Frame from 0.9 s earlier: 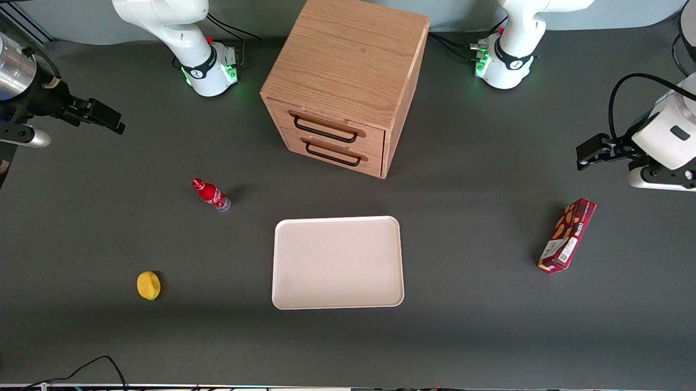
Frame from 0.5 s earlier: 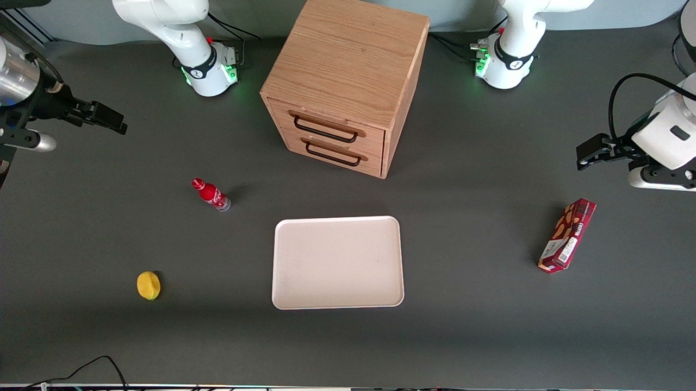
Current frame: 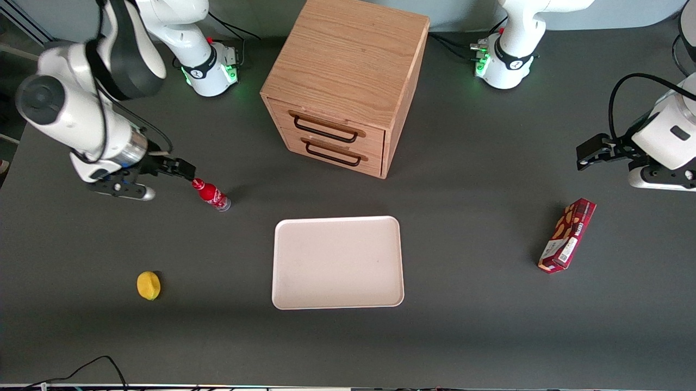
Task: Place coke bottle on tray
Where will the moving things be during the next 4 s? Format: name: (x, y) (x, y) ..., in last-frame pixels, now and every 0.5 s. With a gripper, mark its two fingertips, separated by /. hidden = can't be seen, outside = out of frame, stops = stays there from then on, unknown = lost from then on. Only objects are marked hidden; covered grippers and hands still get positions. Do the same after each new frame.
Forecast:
red coke bottle: (212, 195) (212, 195) (212, 196) (188, 186) (206, 213) (258, 265) (277, 283) stops
left gripper: (194, 179)/(195, 171) (199, 185)/(202, 175) (203, 189)/(207, 179) (173, 178)/(177, 171) (187, 211)/(191, 204) (244, 268)/(249, 260) (245, 263)/(251, 253) (214, 226)/(219, 215) (183, 190)/(188, 177)

